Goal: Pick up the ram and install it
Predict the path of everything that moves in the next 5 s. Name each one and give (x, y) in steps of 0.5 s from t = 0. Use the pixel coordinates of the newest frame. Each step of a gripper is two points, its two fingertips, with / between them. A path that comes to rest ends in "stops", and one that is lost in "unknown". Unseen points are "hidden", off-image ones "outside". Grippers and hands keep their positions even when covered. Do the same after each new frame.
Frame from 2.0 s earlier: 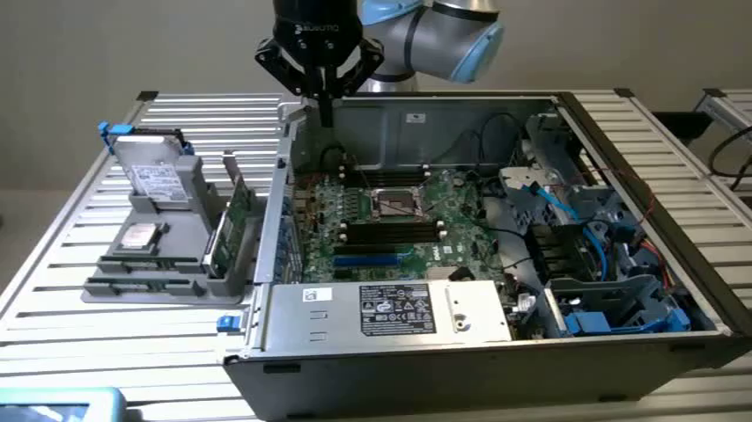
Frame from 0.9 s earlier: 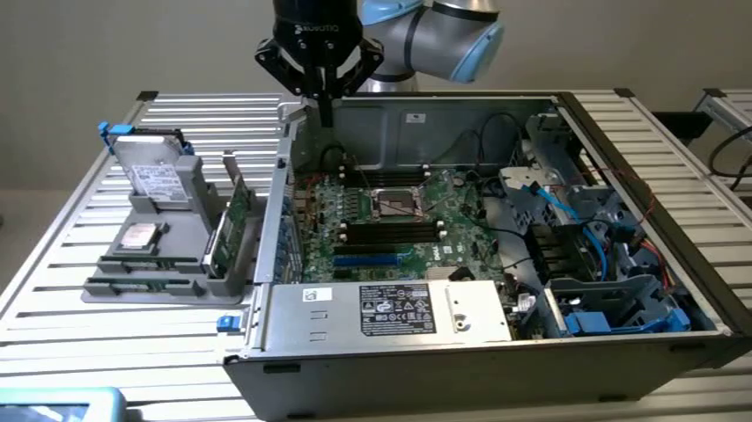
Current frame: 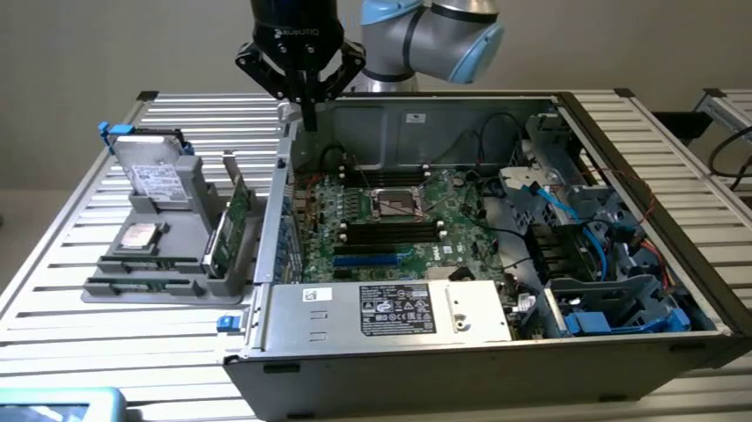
gripper: (311, 127)/(311, 127) (295, 130)/(294, 130) (279, 137)/(278, 137) (266, 146)/(266, 146) (248, 153)/(247, 153) (228, 158)/(228, 158) (214, 165)/(213, 165) (201, 174)/(201, 174) (189, 182)/(189, 182) (173, 190)/(172, 190) (154, 196)/(154, 196)

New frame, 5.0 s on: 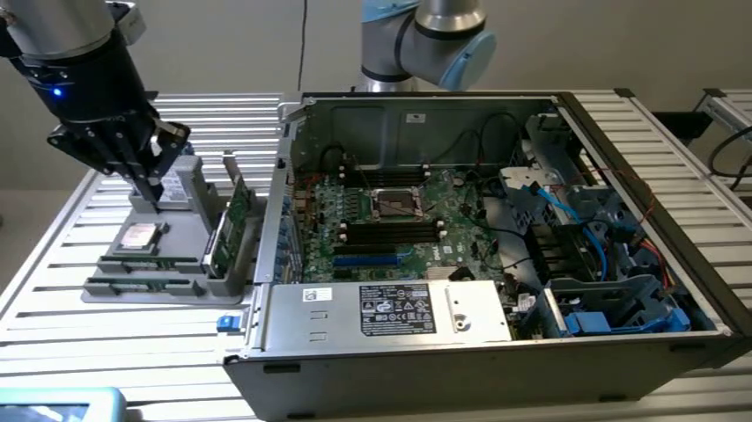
gripper: (154, 196)/(154, 196) (136, 204)/(136, 204) (118, 209)/(118, 209) (106, 211)/(105, 211) stops

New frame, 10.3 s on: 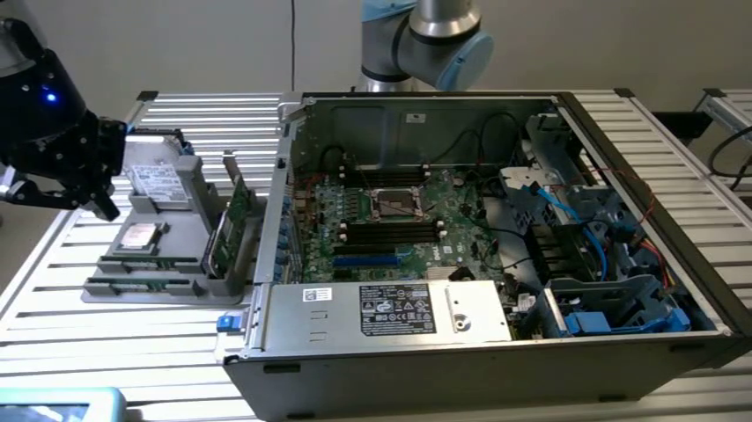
gripper: (109, 217)/(108, 217) (110, 217)/(109, 218) (111, 218)/(111, 218) (113, 218)/(112, 218) (114, 218)/(114, 218) (114, 218)/(114, 218) (116, 215)/(112, 222) (122, 214)/(111, 232) (124, 219)/(114, 237) (128, 224)/(117, 242) (131, 229)/(121, 247)

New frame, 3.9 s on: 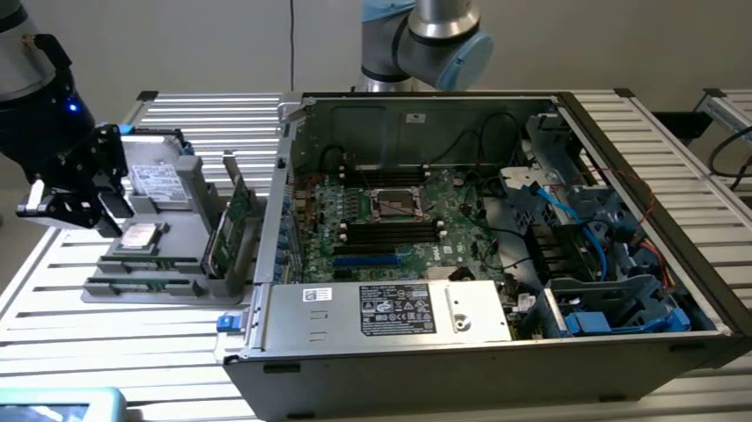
gripper: (124, 218)/(113, 236) (127, 223)/(117, 241) (130, 228)/(120, 246) (132, 235)/(123, 252) (135, 241)/(125, 259) (137, 248)/(127, 266) (141, 253)/(132, 271) (145, 257)/(136, 275) (148, 261)/(139, 279) (150, 266)/(142, 284) (153, 270)/(145, 288)

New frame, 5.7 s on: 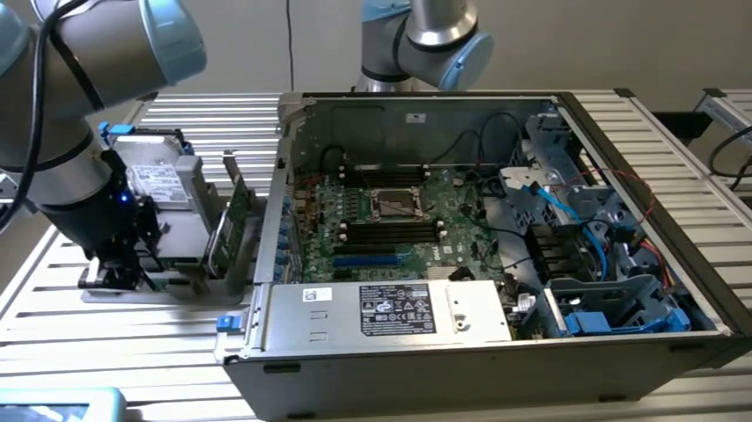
green RAM stick: (142, 285) (142, 285) (142, 285) (142, 285) (142, 285) (138, 280) (128, 270) (119, 261) (110, 253) (105, 248) (102, 243)
gripper: (155, 273)/(147, 291) (157, 273)/(149, 291) (157, 274)/(149, 292) (157, 276)/(150, 293) (156, 278)/(150, 291) (148, 278)/(147, 280) (138, 269)/(137, 271) (128, 259)/(127, 261) (118, 250)/(117, 252) (110, 247)/(109, 249) (115, 240)/(113, 243)

